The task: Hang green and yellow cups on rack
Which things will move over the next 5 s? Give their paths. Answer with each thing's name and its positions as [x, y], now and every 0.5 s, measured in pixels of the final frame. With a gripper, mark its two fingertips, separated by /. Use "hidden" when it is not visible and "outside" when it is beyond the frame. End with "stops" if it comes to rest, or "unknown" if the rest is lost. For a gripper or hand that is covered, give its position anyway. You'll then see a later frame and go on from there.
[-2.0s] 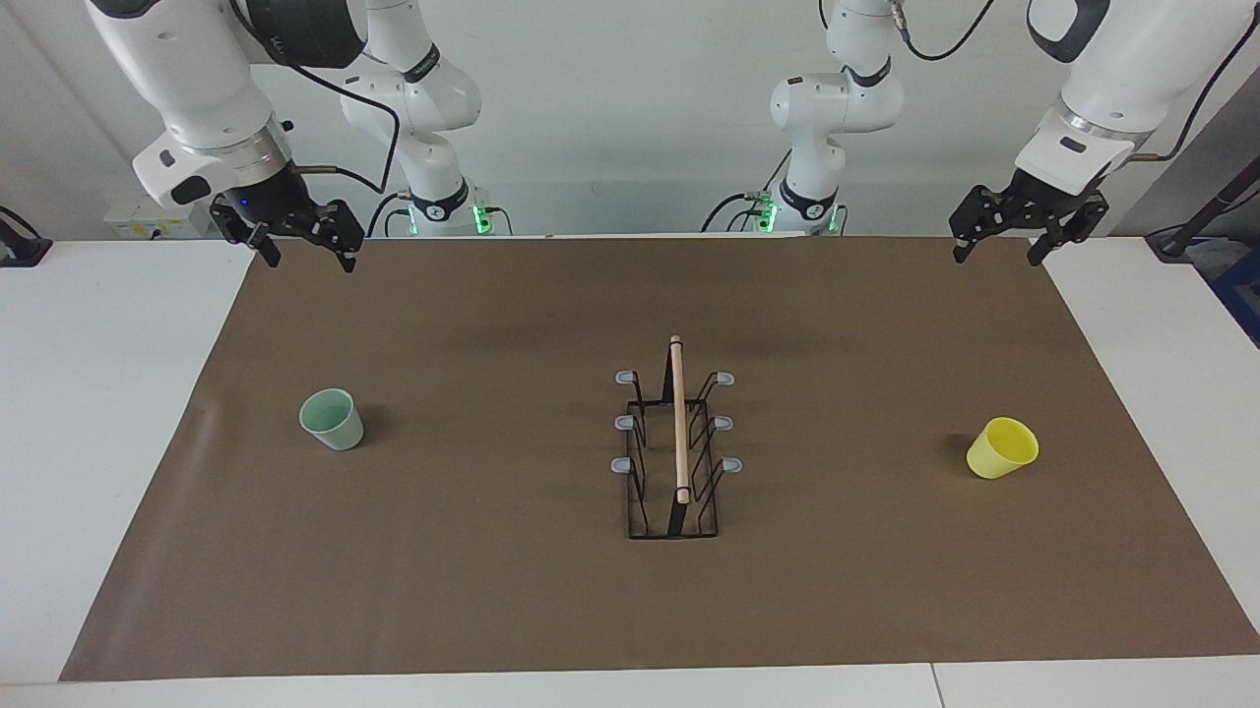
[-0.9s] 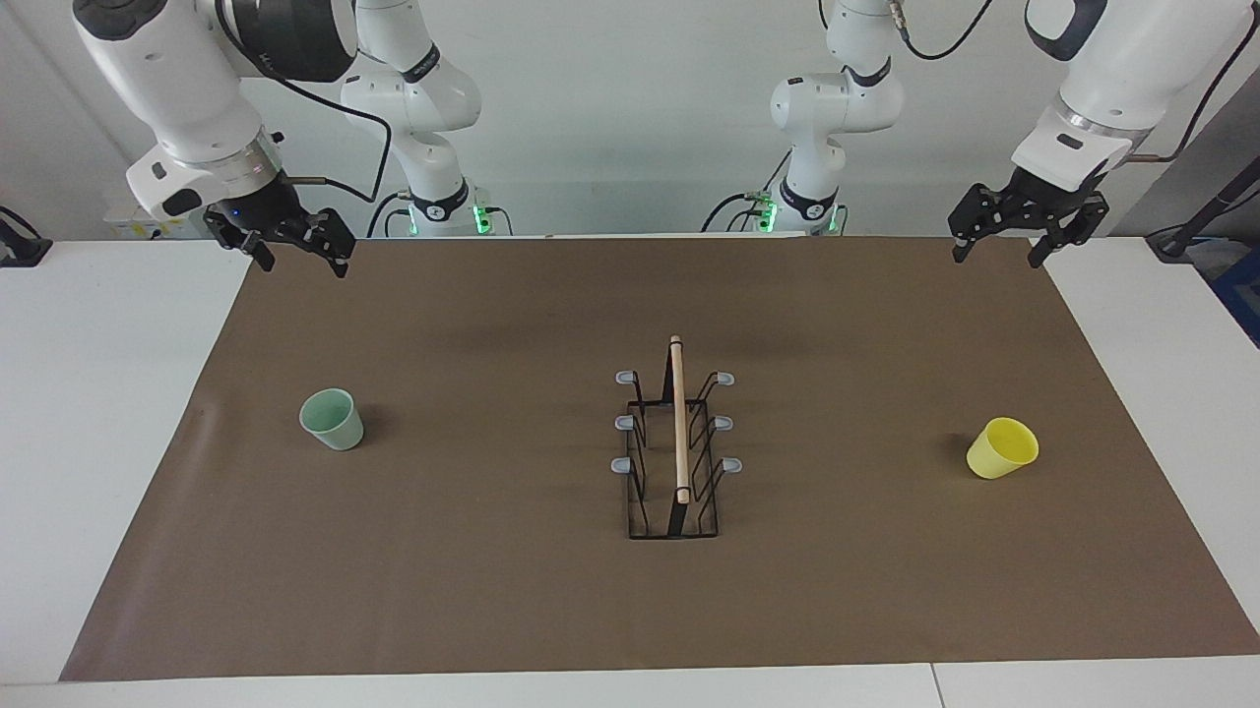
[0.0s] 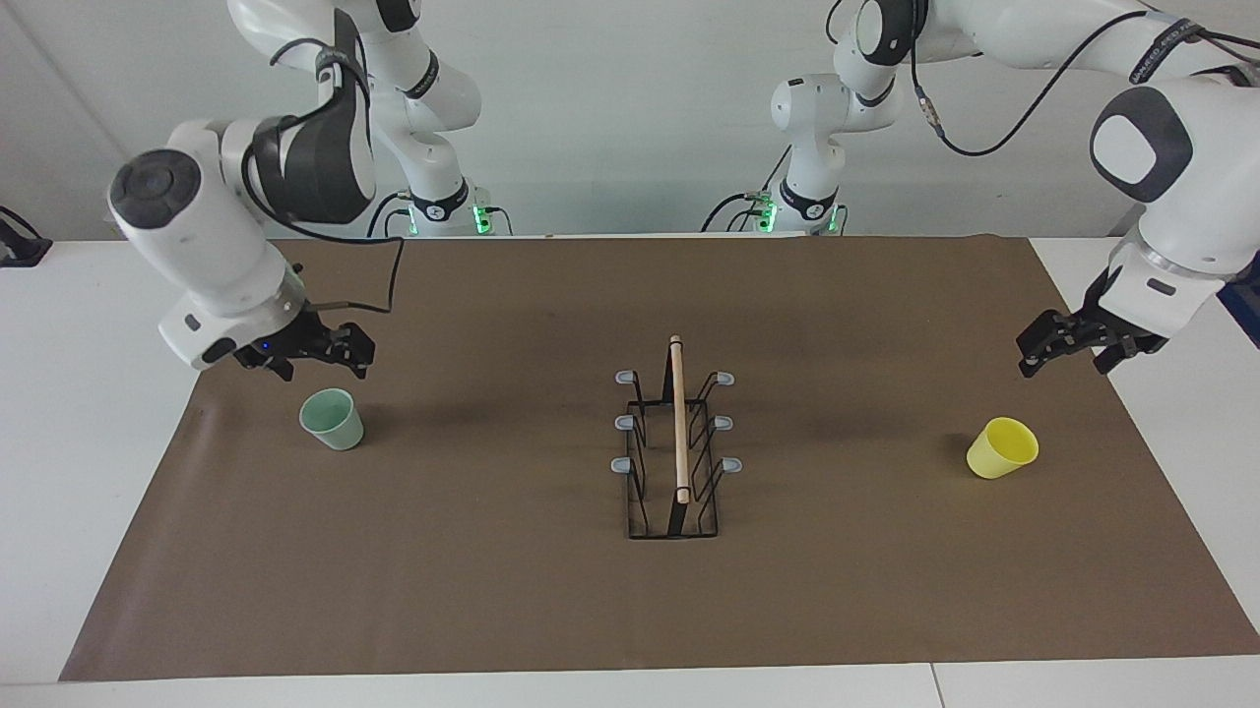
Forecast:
green cup: [331, 419] [331, 419] [331, 419] [331, 419] [331, 419] [331, 419] [327, 419] [325, 417] [327, 416] [332, 411] [356, 400]
robot's left gripper: [1030, 369]/[1099, 366] [1053, 431]/[1103, 413] [1069, 461]/[1085, 421] [1103, 490]/[1080, 440] [1100, 495]/[1054, 448] [1068, 475]/[1019, 435] [1033, 483]/[982, 447] [1026, 485]/[974, 450] [1003, 476]/[952, 443] [992, 477]/[955, 453] [1013, 474]/[972, 451]
robot's right gripper: [293, 374]/[360, 372] [330, 445]/[392, 423] [338, 450]/[375, 408] [356, 443]/[369, 395] [356, 447]/[356, 399] [351, 448]/[351, 402] [339, 450]/[338, 404] [331, 448]/[330, 403] [324, 445]/[324, 412] [334, 439]/[341, 408] [344, 416]/[359, 382]

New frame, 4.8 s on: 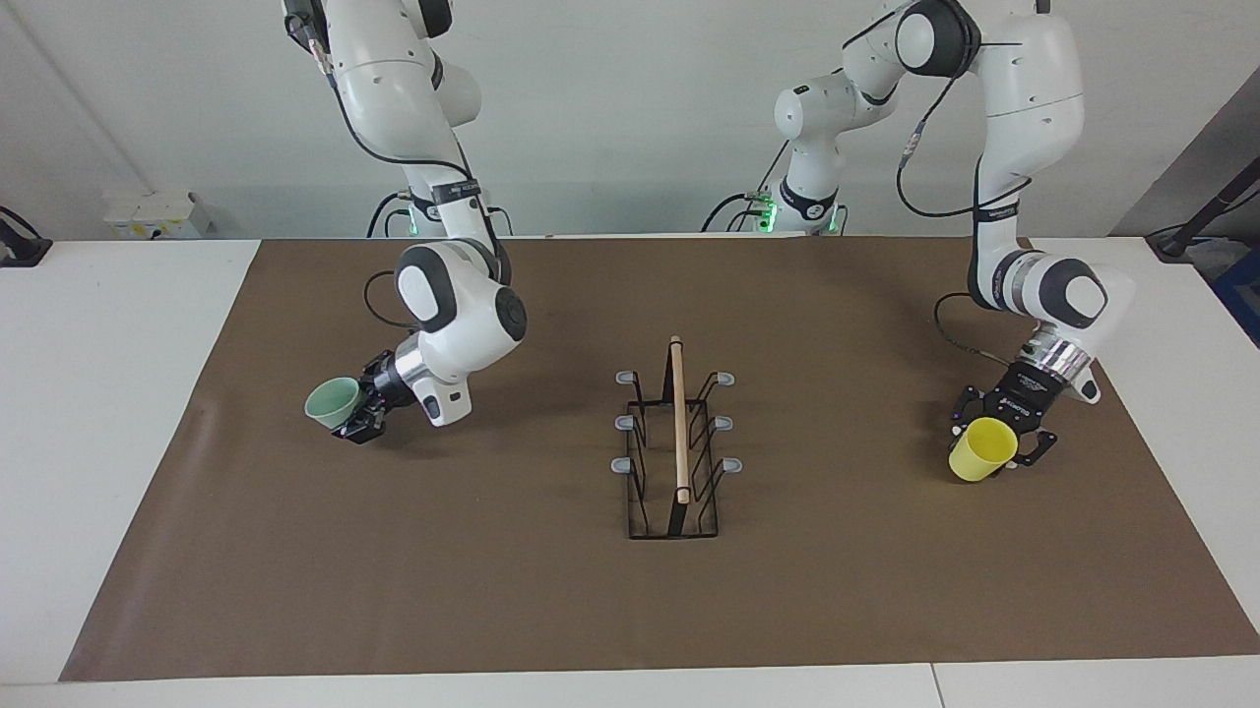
green cup: [337, 405] [382, 392] [410, 386] [457, 367] [516, 335] [550, 323] [584, 324] [604, 340] [616, 349] [624, 354] [626, 358]
yellow cup: [982, 448] [1017, 441] [1005, 425] [954, 396] [864, 365] [809, 357] [785, 345] [776, 340] [764, 357] [742, 370] [726, 368]
robot's left gripper: [996, 476]/[957, 452] [1038, 472]/[994, 449] [1026, 452]/[986, 429] [967, 418]/[948, 397] [878, 396]/[882, 374] [817, 380]/[839, 362] [790, 365]/[819, 347] [779, 351]/[807, 335] [781, 372]/[806, 357] [743, 387]/[771, 371] [731, 381]/[758, 365]
robot's right gripper: [336, 428]/[348, 394] [372, 413]/[391, 378] [408, 411]/[434, 375] [473, 375]/[500, 335] [520, 370]/[546, 328] [548, 350]/[572, 310] [585, 348]/[611, 310] [603, 364]/[627, 326] [617, 371]/[641, 334] [627, 375]/[651, 339] [624, 380]/[648, 344]

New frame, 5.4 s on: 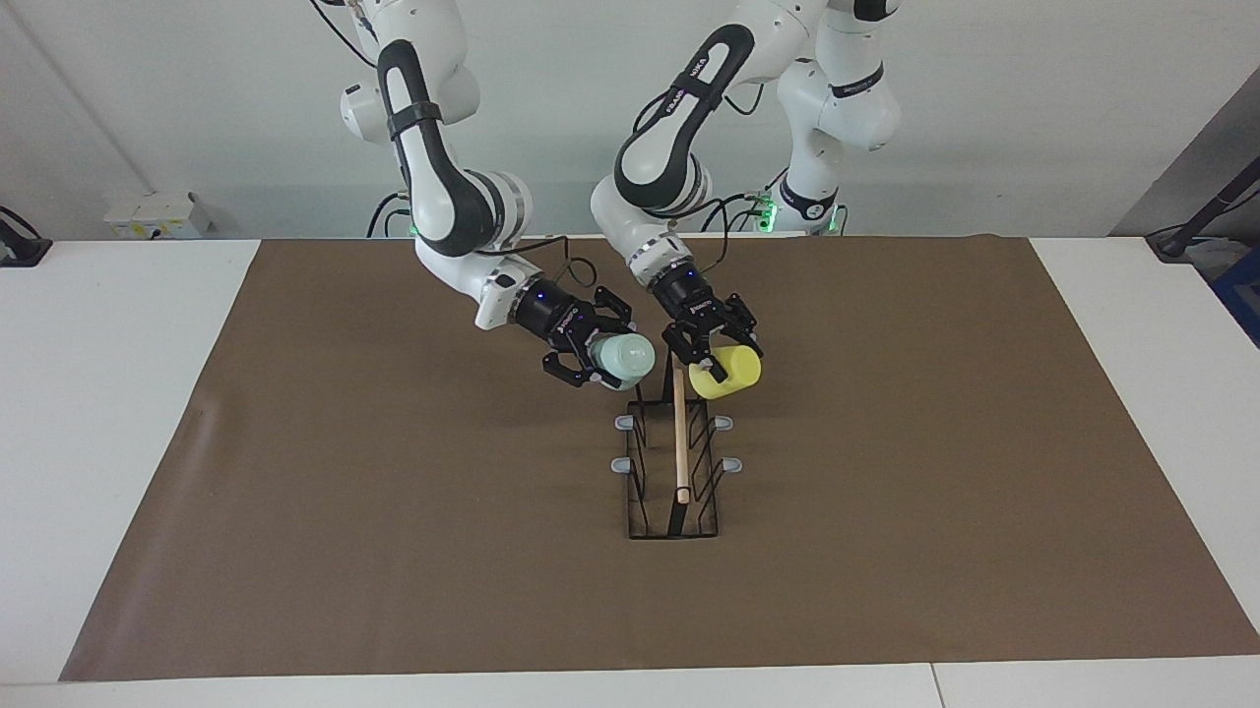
green cup: [624, 360] [632, 356] [634, 358] [636, 369] [628, 385] [631, 398] stops
robot's left gripper: [724, 379]/[758, 359] [710, 363]/[750, 343] [779, 353]/[826, 325] [871, 368]/[928, 339] [909, 372]/[972, 349] [949, 359]/[1016, 353] [993, 310]/[1066, 312] [957, 272]/[1029, 278] [949, 265]/[1019, 272] stops
robot's right gripper: [622, 383]/[647, 347] [631, 378]/[655, 343] [632, 382]/[656, 347] [637, 390]/[659, 356] [626, 397]/[654, 357] [620, 398]/[652, 352] [576, 398]/[616, 354] [443, 436]/[485, 395] [355, 439]/[400, 398] [323, 431]/[380, 395] [304, 371]/[374, 346]

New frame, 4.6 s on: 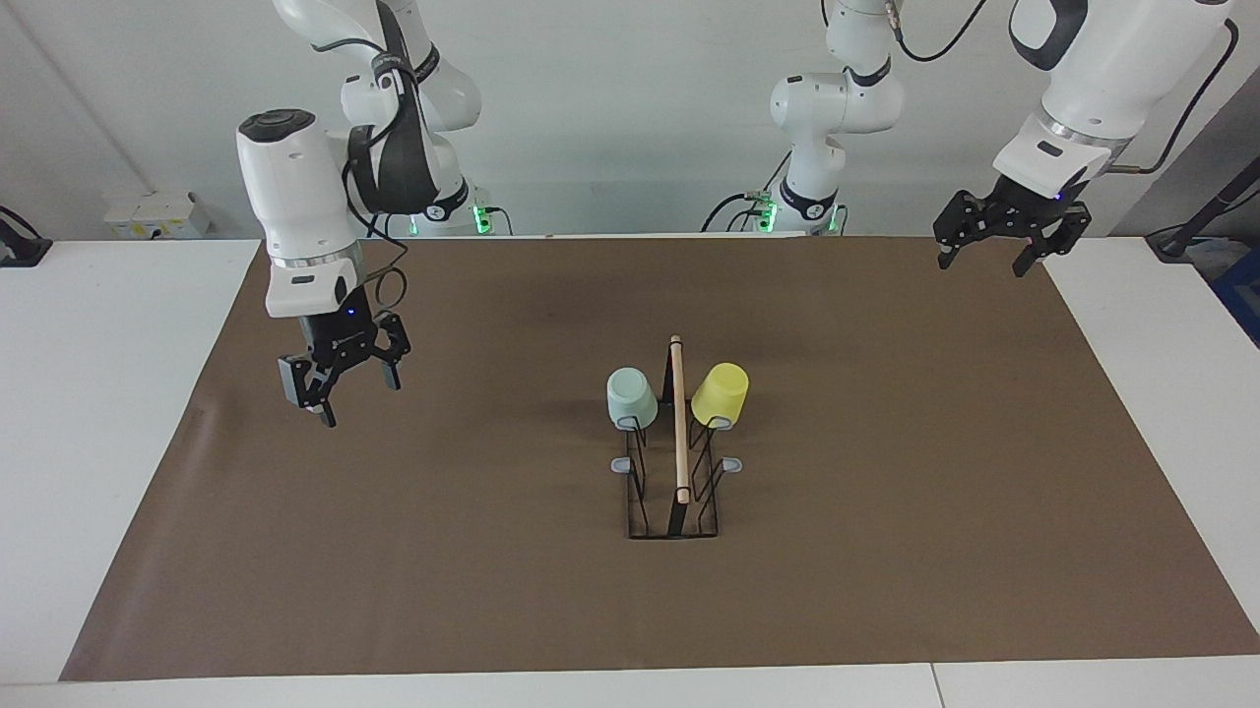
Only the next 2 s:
robot's right gripper: [331, 423]/[390, 390] [290, 347]/[364, 326] [282, 303]/[357, 297] [271, 287]/[340, 289] [268, 282]/[336, 285]

